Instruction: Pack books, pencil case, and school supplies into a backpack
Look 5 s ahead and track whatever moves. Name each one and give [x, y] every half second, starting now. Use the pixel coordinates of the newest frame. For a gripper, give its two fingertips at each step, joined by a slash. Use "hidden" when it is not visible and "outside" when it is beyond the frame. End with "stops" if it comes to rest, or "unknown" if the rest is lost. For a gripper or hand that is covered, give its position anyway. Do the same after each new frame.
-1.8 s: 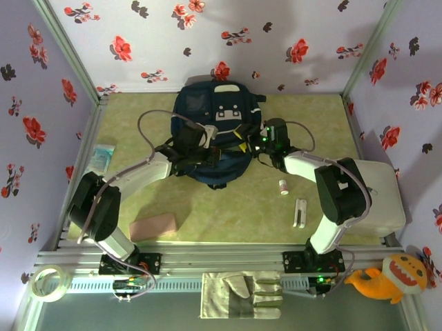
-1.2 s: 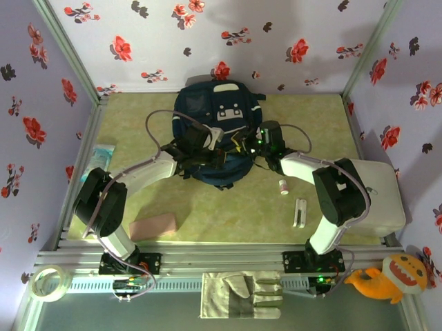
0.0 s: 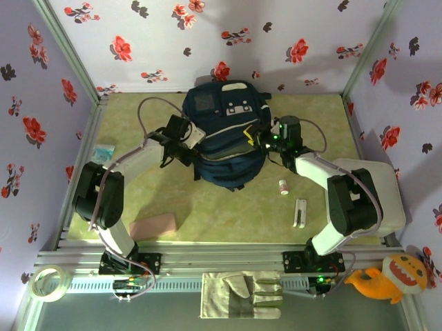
robot's left gripper: [191, 154]/[191, 154] [189, 143]/[189, 143] [181, 133]/[191, 138] [141, 154]/[167, 151] [141, 202]/[165, 190] [159, 218]/[183, 207] [164, 216]/[188, 208] [153, 189]/[176, 178] [119, 170]/[140, 155] [111, 167]/[132, 151] [111, 166]/[132, 151]
robot's right gripper: [246, 130]/[246, 133] [247, 132]/[247, 134] [246, 134]/[248, 139] [260, 133]/[274, 147] [264, 133]/[283, 146] [261, 133]/[279, 145] [260, 131]/[278, 143] [235, 136]/[255, 139] [193, 188]/[207, 171] [185, 219]/[187, 195] [175, 231]/[172, 208]

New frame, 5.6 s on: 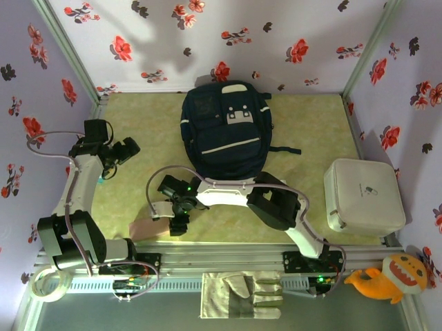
pink pencil case: [153, 227] [160, 214] [170, 198] [177, 181] [184, 163] [239, 140] [272, 139] [280, 142] [281, 142] [282, 143] [272, 146]
robot's left gripper: [111, 166]/[131, 150] [109, 166]/[130, 150] [109, 166]/[130, 150] [109, 166]/[130, 150] [114, 153]/[135, 138] [168, 141]/[191, 141] [221, 145]/[234, 160] [227, 150]/[233, 163] [227, 148]/[230, 154] [226, 145]/[226, 145] [219, 118]/[219, 118]
robot's right gripper: [170, 232]/[167, 215] [182, 214]/[184, 197] [174, 211]/[178, 190] [173, 209]/[176, 194] [188, 175]/[197, 160] [241, 149]/[256, 141] [268, 149]/[285, 146] [276, 151]/[293, 149] [277, 150]/[294, 149] [277, 150]/[294, 149] [268, 154]/[285, 153]

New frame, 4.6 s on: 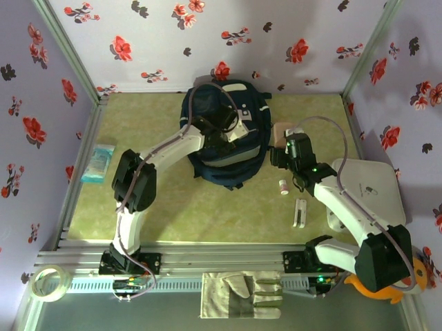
navy blue backpack: [226, 132] [226, 133] [226, 135] [225, 133] [222, 131] [220, 131] [220, 131] [221, 131] [215, 133] [210, 133] [209, 133]
pink pencil case: [282, 143] [266, 147] [244, 145] [234, 133] [225, 128] [219, 128] hidden hidden hidden hidden hidden
robot's left gripper: [226, 144]/[226, 144] [219, 117]/[219, 117] [225, 116]/[225, 116] [225, 107]/[225, 107] [220, 103]/[220, 103] [221, 104]/[221, 104] [221, 105]/[221, 105] [220, 116]/[224, 116] [186, 133]/[205, 127] [176, 132]/[196, 128] [162, 130]/[177, 121]
robot's right gripper: [276, 151]/[294, 150] [264, 156]/[280, 154] [236, 149]/[251, 151] [227, 132]/[238, 140] [218, 119]/[229, 129] [221, 124]/[227, 129] [216, 122]/[220, 126] [253, 127]/[266, 137] [273, 129]/[291, 139] [254, 133]/[272, 141] [225, 147]/[243, 151]

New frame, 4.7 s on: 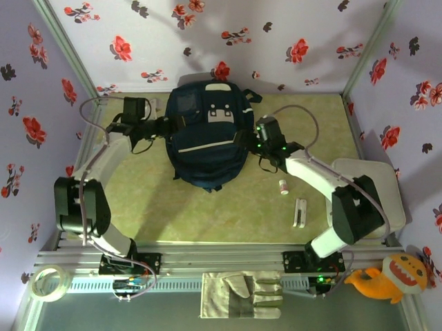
navy blue backpack: [209, 133] [209, 133] [211, 132] [211, 136] [213, 139] [213, 140] [209, 141] [210, 138] [212, 134] [215, 132] [219, 130]
robot's left gripper: [164, 131]/[181, 123] [167, 124]/[178, 116] [178, 124]/[181, 121] [178, 134]/[179, 134] [186, 140]/[186, 139] [188, 142]/[188, 141] [184, 149]/[184, 148] [183, 146]/[183, 145] [189, 139]/[190, 138] [183, 156]/[190, 143] [189, 149]/[192, 142]
robot's right gripper: [238, 138]/[256, 145] [226, 153]/[244, 158] [237, 152]/[254, 156] [245, 138]/[262, 141] [249, 132]/[267, 136] [223, 160]/[239, 163] [218, 148]/[233, 151] [225, 137]/[243, 139] [195, 162]/[206, 162] [214, 159]/[225, 160] [221, 153]/[232, 154]

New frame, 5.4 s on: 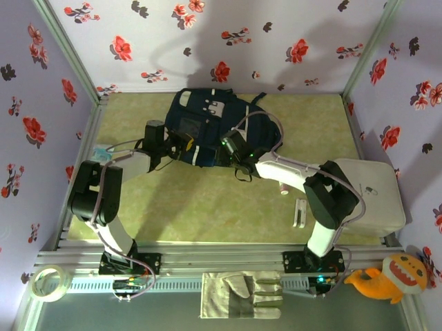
navy blue backpack: [220, 128] [221, 128] [220, 128] [220, 128] [219, 128] [218, 128] [215, 128] [213, 128] stops
robot's left gripper: [192, 140]/[192, 139] [194, 138]/[194, 137] [194, 137]/[194, 136] [194, 137]/[194, 136] [193, 138]/[193, 137] [192, 138]/[193, 137] [187, 139]/[188, 138] [183, 140]/[183, 139] [176, 150]/[181, 141] [196, 134]/[216, 136] [225, 138]/[234, 150]
robot's right gripper: [221, 154]/[232, 155] [220, 151]/[228, 152] [224, 147]/[229, 148] [228, 146]/[231, 147] [233, 152]/[239, 152] [233, 151]/[237, 150] [239, 149]/[243, 148] [245, 150]/[249, 150] [242, 144]/[254, 143] [262, 139]/[278, 144] [271, 141]/[287, 148]

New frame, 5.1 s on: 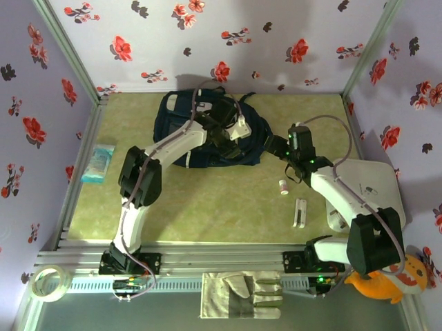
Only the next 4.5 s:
navy blue backpack: [211, 129] [210, 129] [208, 129] [206, 129] [206, 129] [206, 129] [205, 132] [204, 135] stops
robot's left gripper: [227, 139]/[234, 151] [229, 144]/[230, 147] [222, 135]/[222, 135] [214, 129]/[214, 130] [215, 128]/[215, 128] [214, 129]/[215, 129] [215, 132]/[215, 132] [214, 136]/[214, 137] [216, 137]/[218, 139] [184, 138]/[197, 139]
robot's right gripper: [271, 141]/[287, 148] [272, 141]/[289, 148] [262, 144]/[277, 147] [233, 148]/[242, 145] [229, 144]/[237, 141] [234, 139]/[238, 138] [244, 139]/[245, 138] [250, 139]/[250, 139] [237, 155]/[237, 155] [231, 161]/[232, 161]

